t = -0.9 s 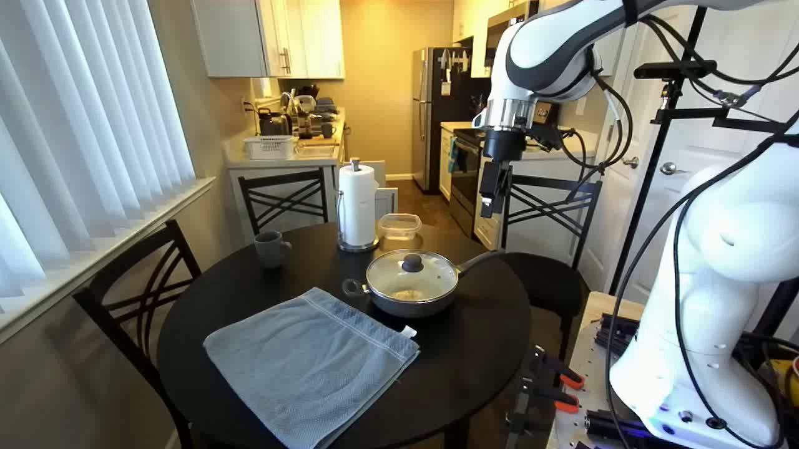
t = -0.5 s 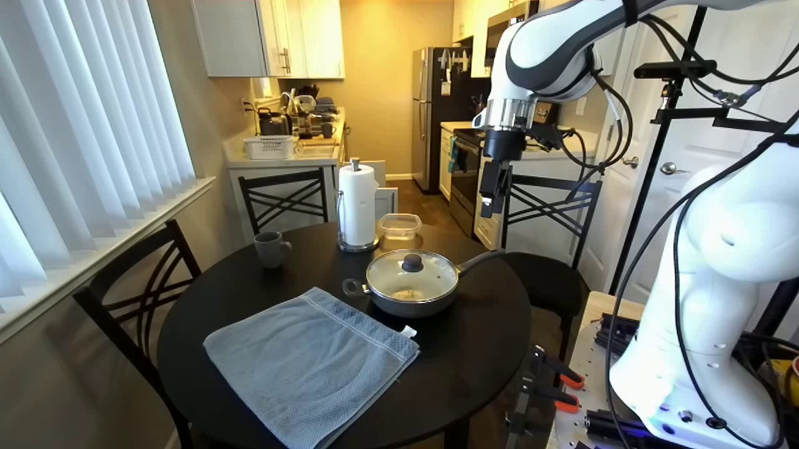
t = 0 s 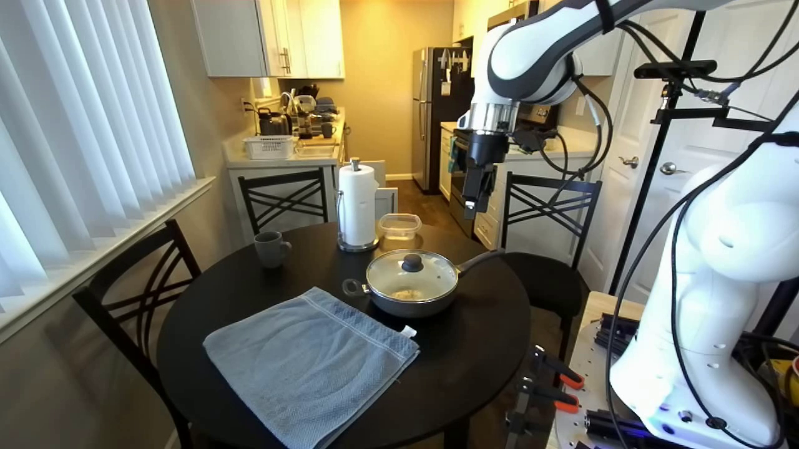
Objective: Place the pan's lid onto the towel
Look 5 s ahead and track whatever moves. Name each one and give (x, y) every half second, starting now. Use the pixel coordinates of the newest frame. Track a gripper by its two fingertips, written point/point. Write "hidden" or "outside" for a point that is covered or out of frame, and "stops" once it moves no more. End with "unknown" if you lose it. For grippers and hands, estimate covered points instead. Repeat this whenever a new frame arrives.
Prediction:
glass pan lid with grey knob: (412, 274) (412, 274) (412, 274) (412, 274) (412, 274) (412, 274) (412, 274) (412, 274) (412, 274) (408, 267) (396, 262)
gripper: (482, 213)/(471, 220) (448, 224)/(435, 237) (432, 243)/(418, 256) (425, 247)/(411, 259) (423, 250)/(408, 262) (420, 251)/(405, 263) (423, 253)/(408, 264) (421, 256)/(407, 266) (418, 260)/(409, 267) (416, 257)/(407, 263) (405, 240)/(396, 246)

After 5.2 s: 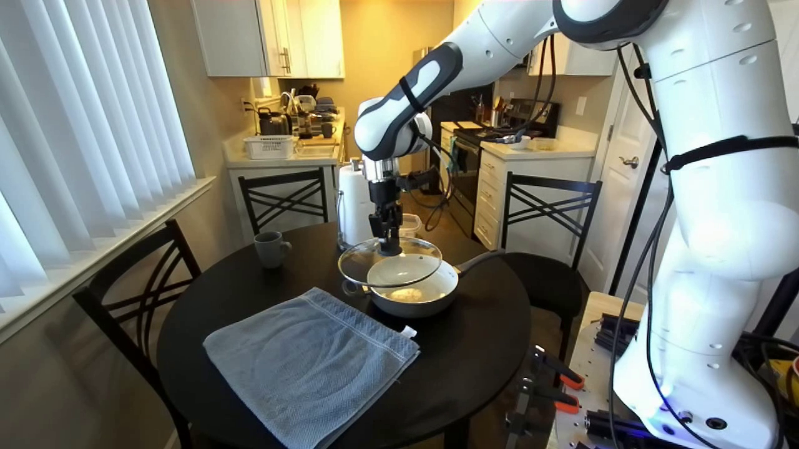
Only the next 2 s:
glass pan lid with grey knob: (390, 261) (356, 294) (327, 329) (313, 338) (312, 347)
gripper: (395, 244)/(386, 251) (361, 274)/(352, 283) (330, 310)/(321, 322) (317, 313)/(308, 325) (318, 310)/(305, 326)

